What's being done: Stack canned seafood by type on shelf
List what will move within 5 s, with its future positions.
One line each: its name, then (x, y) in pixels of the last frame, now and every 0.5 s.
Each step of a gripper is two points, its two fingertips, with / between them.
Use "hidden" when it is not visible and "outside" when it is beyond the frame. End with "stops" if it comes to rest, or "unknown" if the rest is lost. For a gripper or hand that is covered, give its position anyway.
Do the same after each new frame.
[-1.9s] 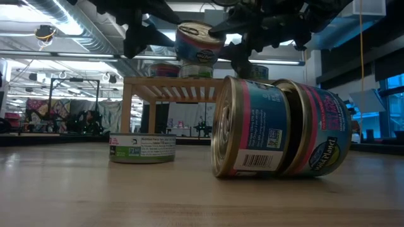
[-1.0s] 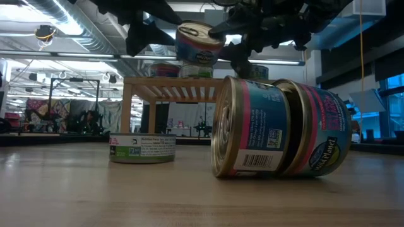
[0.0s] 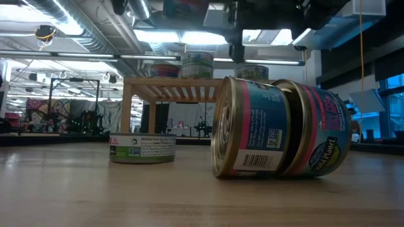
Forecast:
blue and pink salmon can: (186, 7) hidden (196, 11) (188, 25) (181, 39) (177, 51) (172, 52) (172, 54) stops
robot's left gripper: outside outside outside (168, 23)/(174, 14) (165, 17)/(171, 8) (167, 29)/(173, 22) (171, 39)/(177, 33) (168, 49)/(175, 44) (168, 52)/(174, 47) (168, 52)/(173, 48) (166, 55)/(172, 52)
robot's right gripper: (197, 2)/(197, 23) outside (205, 18)/(207, 32) (193, 21)/(193, 34) (187, 36)/(187, 49) (185, 44)/(186, 57) (181, 44)/(182, 58) (180, 47)/(182, 59) stops

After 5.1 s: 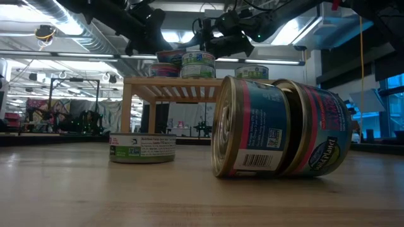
robot's left gripper: (166, 55)/(171, 52) (160, 56)/(165, 52) (154, 53)/(160, 50) (154, 45)/(159, 41) (157, 54)/(162, 50) (152, 55)/(157, 52) (144, 59)/(149, 55) (156, 40)/(161, 35) (153, 29)/(158, 24) (134, 31)/(136, 22) (129, 17)/(126, 1)
robot's right gripper: (180, 46)/(182, 62) (180, 45)/(182, 62) (180, 46)/(182, 62) (180, 45)/(182, 62) (178, 44)/(180, 61) (178, 44)/(180, 61) (178, 43)/(180, 60) (178, 44)/(180, 60) (186, 42)/(188, 58) (196, 18)/(195, 34) outside/(225, 9)

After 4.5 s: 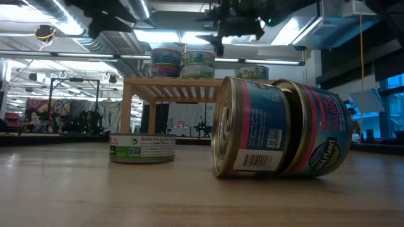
green and white tuna can: (142, 148) (142, 148) (142, 148) (142, 148) (142, 148) (143, 148) (146, 149) (145, 149) (144, 150) (147, 150) (152, 150)
robot's left gripper: (134, 31)/(136, 22) (129, 17)/(126, 1) (139, 48)/(140, 32) (121, 95)/(129, 85) (110, 127)/(119, 120) (110, 140)/(120, 132) (114, 149)/(124, 140) (119, 146)/(123, 143) (126, 142)/(126, 142) (130, 142)/(130, 142) (139, 139)/(139, 139)
robot's right gripper: (196, 18)/(195, 34) outside/(225, 9) (267, 2)/(253, 10) (248, 48)/(236, 47) (222, 45)/(225, 64) (218, 88)/(228, 104) (198, 103)/(210, 123) (196, 112)/(208, 131) (189, 106)/(201, 126) (187, 106)/(199, 125) (185, 110)/(198, 124)

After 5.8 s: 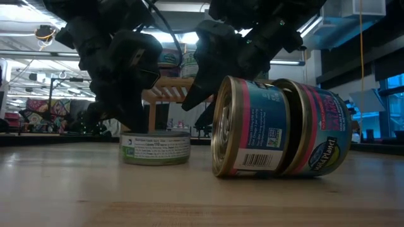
robot's left gripper: (143, 134)/(143, 134) (146, 130)/(146, 129) (146, 129)/(146, 129) (144, 128)/(145, 128) (145, 128)/(145, 128) (148, 125)/(148, 125) (154, 122)/(154, 122) (152, 121)/(152, 121) (156, 118)/(156, 118) stops
robot's right gripper: (185, 108)/(197, 126) (185, 108)/(197, 126) (186, 108)/(199, 127) (188, 108)/(202, 128) (181, 115)/(194, 134) (172, 119)/(184, 142) (177, 117)/(188, 142) (176, 112)/(186, 139) (172, 119)/(182, 148) (171, 111)/(178, 141) (172, 119)/(177, 136)

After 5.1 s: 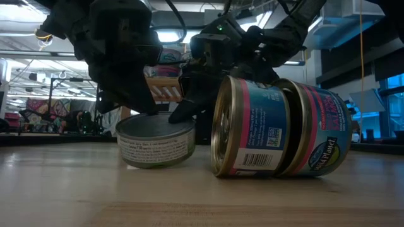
green and white tuna can: (156, 140) (155, 124) (171, 52) hidden (208, 26) (213, 25) (232, 40) (254, 57) (251, 58) (249, 58) (246, 58)
robot's left gripper: (155, 117)/(155, 116) (151, 104)/(153, 93) (150, 39)/(150, 31) (168, 5)/(168, 2) outside outside outside stops
robot's right gripper: (172, 119)/(177, 136) (173, 113)/(177, 130) (184, 49)/(186, 69) outside/(211, 5) (216, 23)/(218, 34) (220, 27)/(222, 38) (249, 35)/(252, 45) (261, 50)/(265, 58) (259, 49)/(263, 57) (259, 50)/(263, 58) (254, 54)/(259, 63)

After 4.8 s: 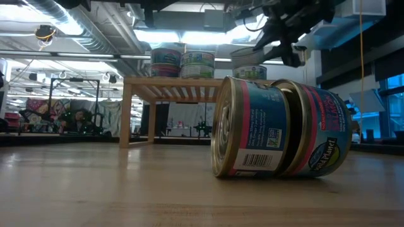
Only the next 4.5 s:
robot's right gripper: (256, 54)/(260, 62) (254, 55)/(259, 64) (255, 55)/(260, 65) (255, 55)/(260, 65) (255, 55)/(260, 65) (254, 57)/(263, 72) (254, 53)/(262, 69) (259, 26)/(264, 43) outside/(269, 17) outside/(273, 4)

